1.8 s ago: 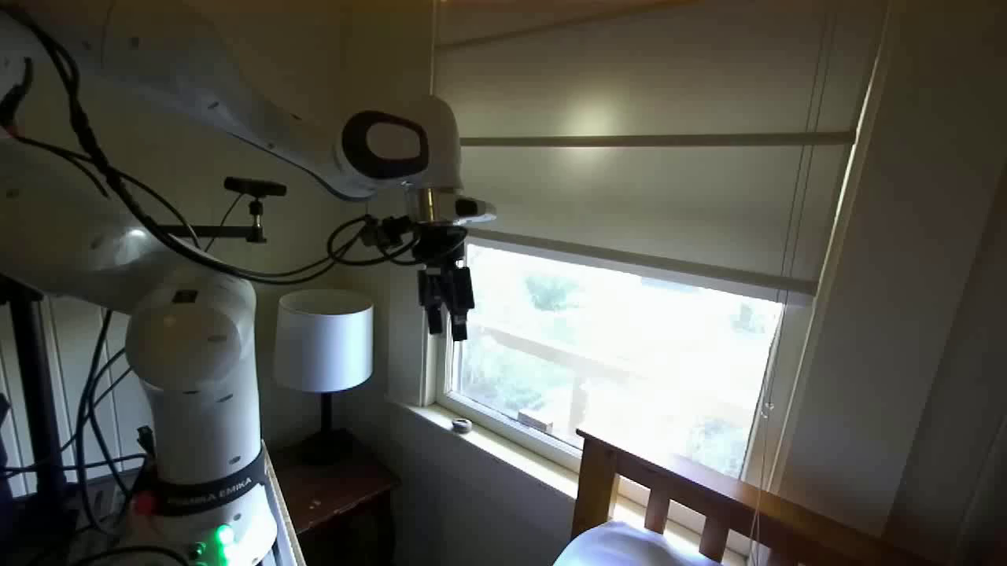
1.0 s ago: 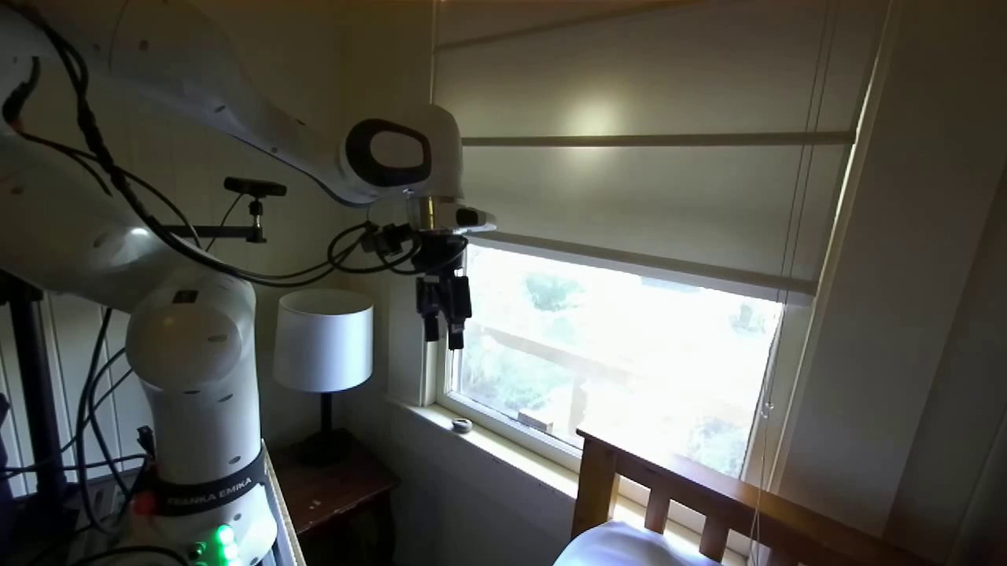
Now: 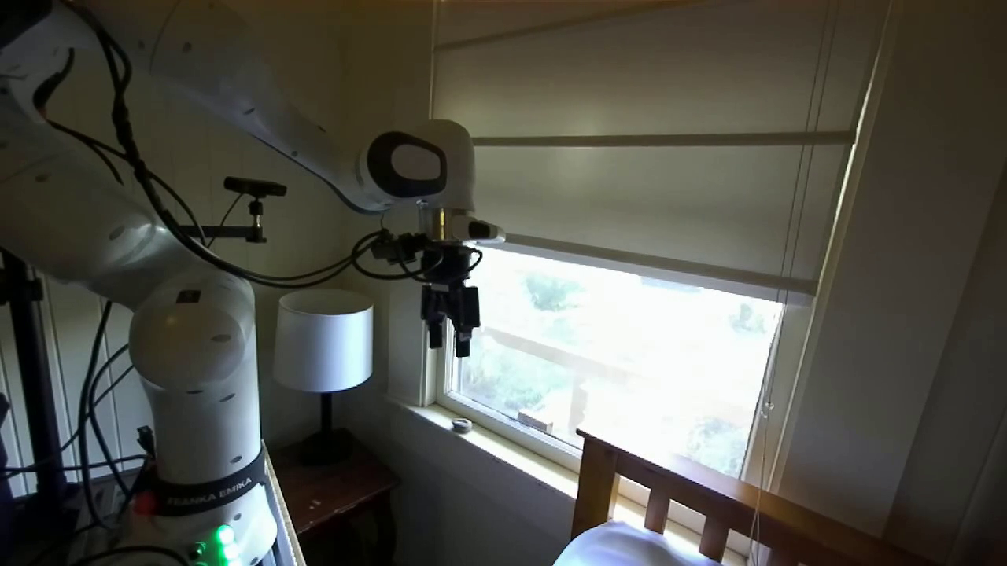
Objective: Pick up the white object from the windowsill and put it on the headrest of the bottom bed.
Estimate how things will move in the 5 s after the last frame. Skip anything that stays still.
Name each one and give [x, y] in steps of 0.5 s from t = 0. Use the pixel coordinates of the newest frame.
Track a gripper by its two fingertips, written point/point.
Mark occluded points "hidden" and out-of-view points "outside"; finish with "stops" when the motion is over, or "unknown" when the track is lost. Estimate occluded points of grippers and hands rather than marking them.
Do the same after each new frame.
gripper: [464, 355]/[439, 348] [464, 355]/[439, 348] [464, 355]/[439, 348] [475, 353]/[444, 348] [465, 363]/[434, 359] [465, 378]/[433, 372] [474, 384]/[445, 377] [455, 398]/[431, 390] [453, 413]/[435, 401] stops

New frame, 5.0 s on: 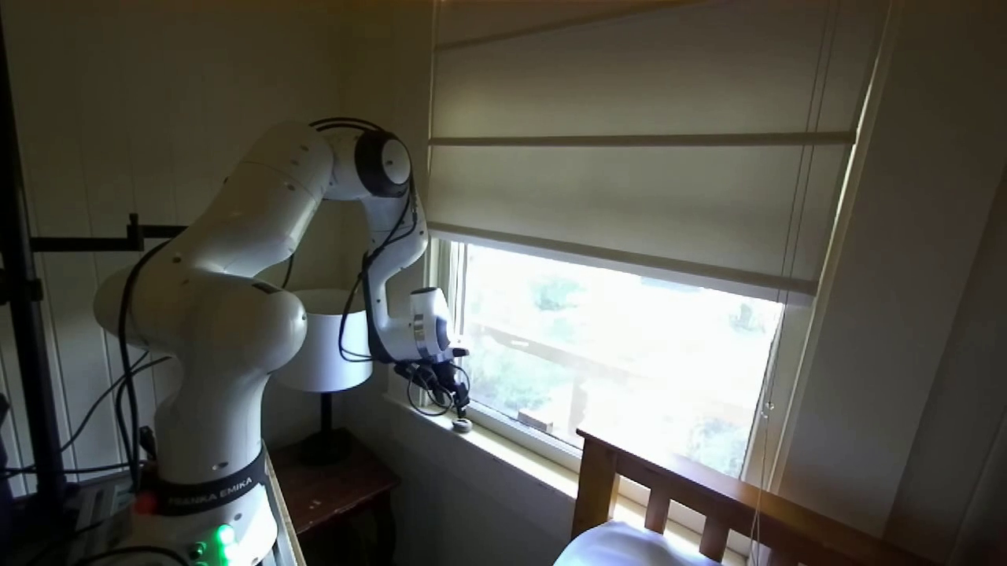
gripper: [461, 414]/[441, 403] [469, 421]/[449, 409] [475, 407]/[453, 398] [473, 411]/[451, 403] [478, 415]/[455, 406] [473, 421]/[450, 413] [473, 425]/[450, 416] stops

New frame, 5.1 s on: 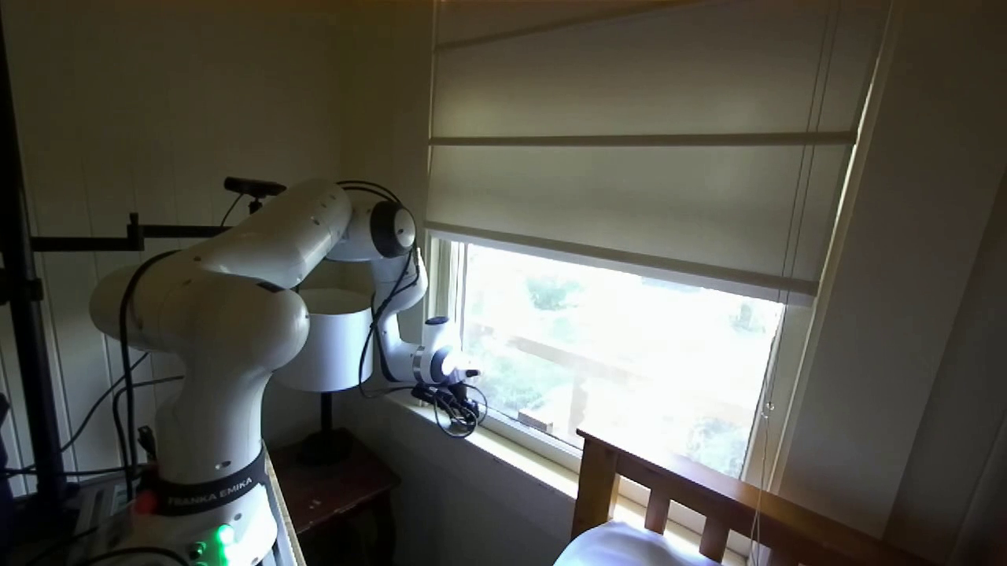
small white rounded object: [464, 421] [469, 429] [473, 436] [474, 446] [474, 456] [511, 449] [554, 440] [571, 434] [598, 426] [633, 429] [641, 419]
gripper: [470, 426]/[454, 420] [470, 428]/[456, 422] [478, 441]/[467, 430] [477, 457]/[473, 442] [474, 463]/[475, 446] [494, 459]/[497, 441] [550, 452]/[560, 431] [572, 447]/[585, 423] [596, 439]/[605, 416] [634, 438]/[633, 419] [640, 429]/[636, 412]

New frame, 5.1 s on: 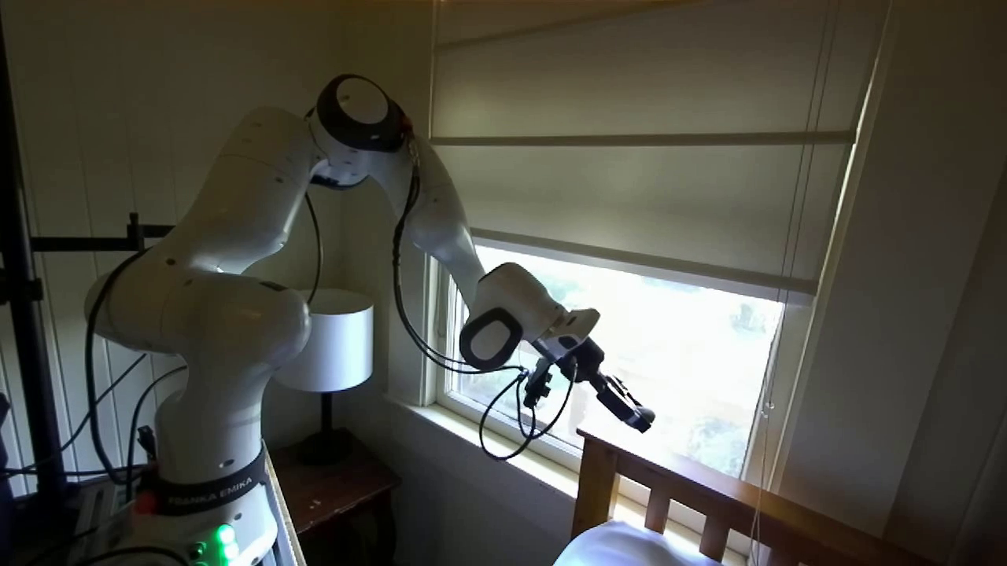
small white rounded object: [642, 418] [666, 427] [670, 447] [690, 464] [706, 463] [699, 469] stops
gripper: [645, 425]/[639, 409] [673, 432]/[660, 417] [676, 451]/[663, 434] [697, 469]/[684, 452] [713, 468]/[700, 451] [705, 473]/[695, 455] [708, 477]/[698, 458] [707, 476]/[697, 456] [709, 476]/[695, 449] [700, 458]/[687, 432] [636, 445]/[614, 425]

